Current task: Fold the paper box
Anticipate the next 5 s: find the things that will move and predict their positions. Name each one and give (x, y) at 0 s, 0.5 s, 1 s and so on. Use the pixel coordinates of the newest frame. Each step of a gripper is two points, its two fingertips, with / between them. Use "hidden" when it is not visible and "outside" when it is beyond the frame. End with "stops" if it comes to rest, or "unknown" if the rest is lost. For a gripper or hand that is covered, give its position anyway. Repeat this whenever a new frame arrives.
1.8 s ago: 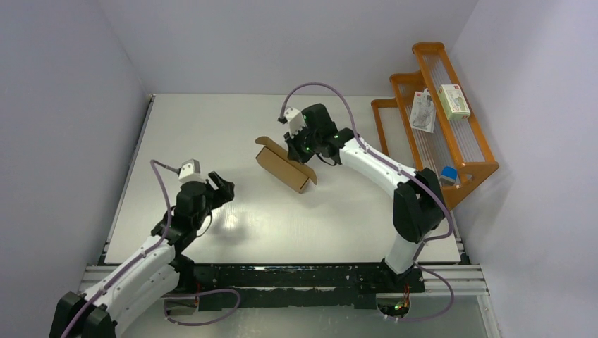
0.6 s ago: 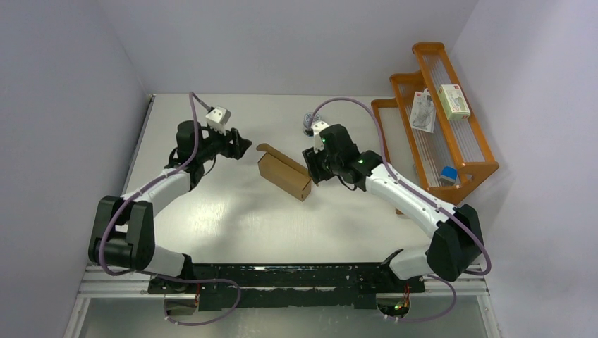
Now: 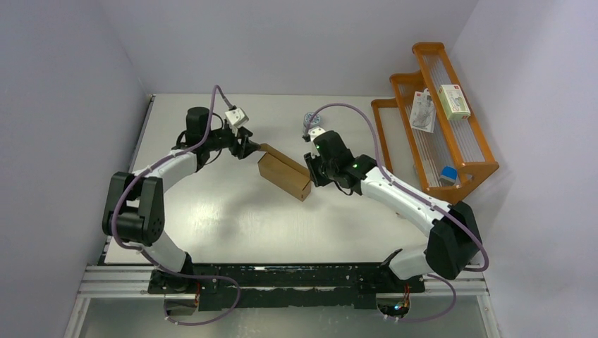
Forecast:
brown cardboard box: (286, 173) (286, 173) (284, 175) (285, 173) (282, 178) (283, 181) (285, 183) (287, 185) (284, 186) (283, 188) (282, 191)
robot's left gripper: (254, 136)/(261, 147) (263, 138)/(266, 147) (263, 148)/(264, 153) (265, 152)/(266, 152) (258, 158)/(259, 159) (255, 171)/(257, 171) (258, 173)/(259, 173) (260, 172)/(261, 172) (258, 172)/(260, 171) (257, 174)/(258, 174) (255, 180)/(257, 180)

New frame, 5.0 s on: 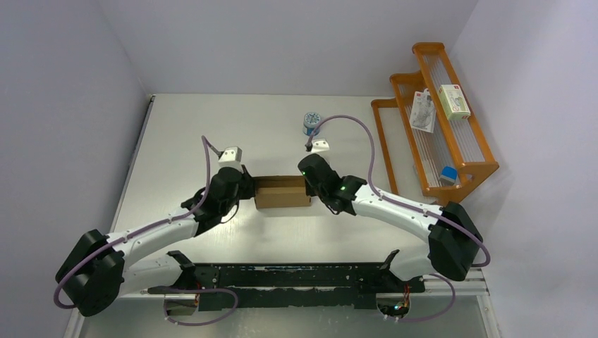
brown cardboard box: (282, 191) (285, 193) (284, 195) (284, 196) (283, 202) (281, 224) (280, 231) (280, 231) (285, 222) stops
robot's left gripper: (255, 181)/(256, 181) (253, 187)/(261, 187) (249, 191)/(261, 191) (247, 178)/(259, 177) (254, 185)/(259, 185) (251, 194)/(260, 192) (239, 204)/(255, 201) (251, 187)/(265, 185) (270, 195)/(278, 195) (279, 195)/(284, 196) (277, 195)/(282, 196)
robot's right gripper: (309, 181)/(309, 181) (297, 180)/(310, 177) (299, 173)/(314, 172) (304, 175)/(313, 174) (307, 187)/(313, 186) (301, 186)/(311, 184) (276, 225)/(286, 209) (269, 243)/(274, 223) (272, 237)/(277, 218) (270, 229)/(274, 214) (269, 225)/(272, 212)

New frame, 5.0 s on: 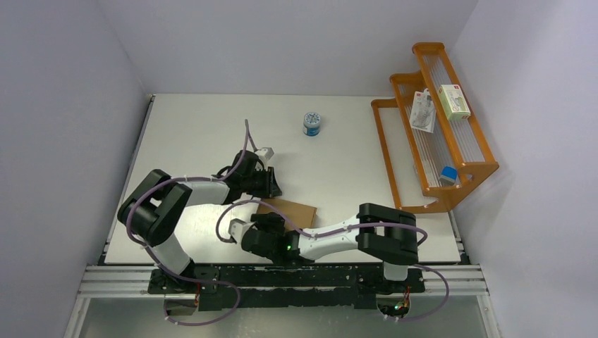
brown cardboard box: (285, 221) (285, 220) (282, 219) (279, 218) (276, 214) (278, 208) (279, 203) (277, 205) (278, 203) stops
robot's left gripper: (277, 195)/(282, 195) (276, 195)/(281, 196) (265, 196)/(273, 196) (246, 203)/(257, 203) (235, 210)/(247, 208) (236, 211)/(247, 210) (246, 221)/(249, 221) (254, 216)/(255, 216) (256, 212)/(256, 212) (255, 191)/(257, 191) (252, 206)/(255, 206)
robot's right gripper: (268, 225)/(272, 211) (263, 227)/(269, 208) (259, 226)/(268, 205) (272, 227)/(284, 207) (269, 219)/(282, 200) (273, 200)/(287, 183) (265, 186)/(278, 178) (261, 190)/(270, 186) (263, 188)/(269, 186) (283, 186)/(292, 186) (293, 190)/(303, 190)

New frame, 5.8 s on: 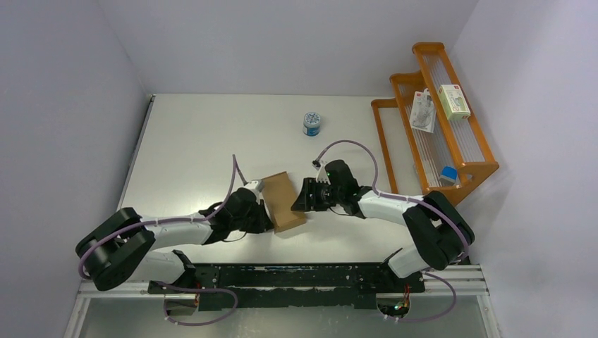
brown cardboard box: (283, 202) (282, 197) (280, 192) (278, 191) (277, 192) (275, 192) (273, 193) (271, 195) stops
robot's left gripper: (272, 225)/(273, 225) (275, 223)/(276, 223) (260, 206)/(261, 206) (259, 210)/(260, 209) (265, 211)/(266, 211) (262, 213)/(263, 213) (256, 210)/(256, 210) (257, 207)/(257, 207) (264, 216)/(265, 215) (237, 199)/(238, 199) (242, 185)/(242, 185)
robot's right gripper: (291, 208)/(300, 208) (289, 202)/(296, 203) (286, 199)/(296, 200) (287, 202)/(297, 203) (285, 211)/(294, 212) (283, 210)/(290, 212) (275, 211)/(281, 212) (275, 208)/(281, 210) (285, 200)/(295, 201) (280, 175)/(292, 175) (267, 176)/(276, 176)

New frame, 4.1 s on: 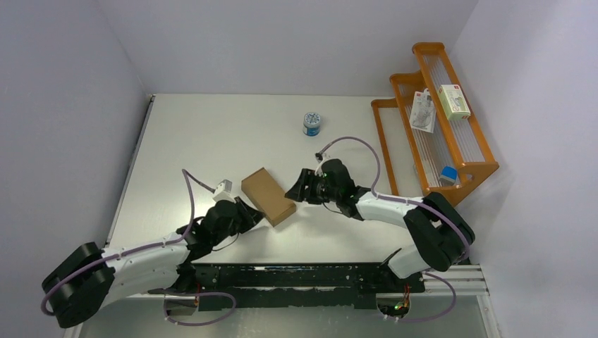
robot's left gripper: (262, 213)/(263, 213) (235, 199)/(235, 199) (243, 183)/(243, 183) (247, 185)/(247, 185) (242, 182)/(242, 182) (250, 166)/(250, 166) (249, 169)/(249, 169) (247, 171)/(247, 171) (251, 172)/(251, 172) (252, 173)/(252, 173) (245, 177)/(247, 175)
robot's right gripper: (286, 195)/(297, 196) (277, 174)/(288, 174) (265, 176)/(274, 177) (268, 177)/(275, 178) (273, 170)/(281, 171) (270, 167)/(279, 168) (271, 168)/(279, 170) (270, 169)/(278, 170) (269, 170)/(277, 172) (269, 172)/(278, 174) (286, 153)/(304, 155)

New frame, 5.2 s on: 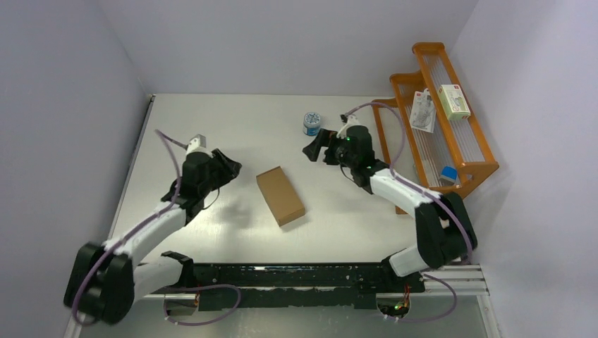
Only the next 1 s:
robot's left gripper: (230, 169)/(239, 164) (185, 161)/(211, 153) (168, 169)/(197, 167)
robot's right gripper: (304, 149)/(324, 152) (349, 150)/(375, 154) (370, 157)/(398, 164)

